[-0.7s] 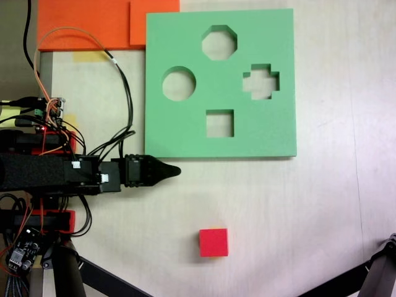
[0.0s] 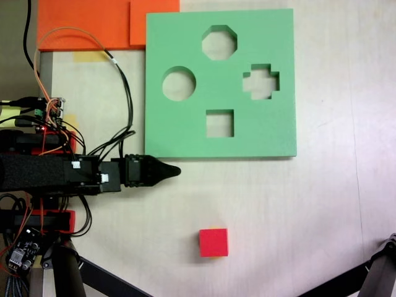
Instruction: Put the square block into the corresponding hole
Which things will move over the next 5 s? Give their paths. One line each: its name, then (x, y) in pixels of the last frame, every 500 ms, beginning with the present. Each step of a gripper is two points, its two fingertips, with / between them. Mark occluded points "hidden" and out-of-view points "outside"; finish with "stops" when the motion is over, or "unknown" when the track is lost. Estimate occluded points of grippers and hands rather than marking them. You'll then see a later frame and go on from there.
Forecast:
red square block: (213, 242) (213, 242) (213, 242) (213, 242) (213, 242) (213, 233) (213, 194) (213, 151) (215, 121) (218, 120) (220, 119)
black robot gripper: (180, 171)/(178, 170) (188, 202)/(188, 185) (196, 233)/(198, 200) (204, 264)/(209, 215) (209, 264)/(212, 216) (213, 249)/(213, 216) (212, 208)/(213, 179) (211, 164)/(212, 135) (213, 134)/(213, 105) (217, 133)/(216, 104) (220, 133)/(219, 103)

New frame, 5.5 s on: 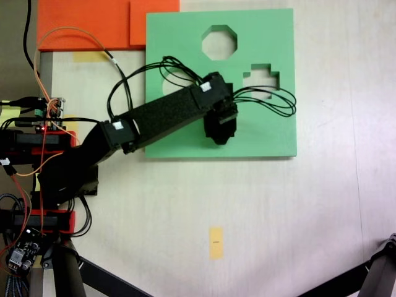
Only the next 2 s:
black robot gripper: (221, 144)/(220, 104) (229, 161)/(213, 121) (223, 176)/(204, 147) (196, 191)/(192, 189) (180, 187)/(178, 186)

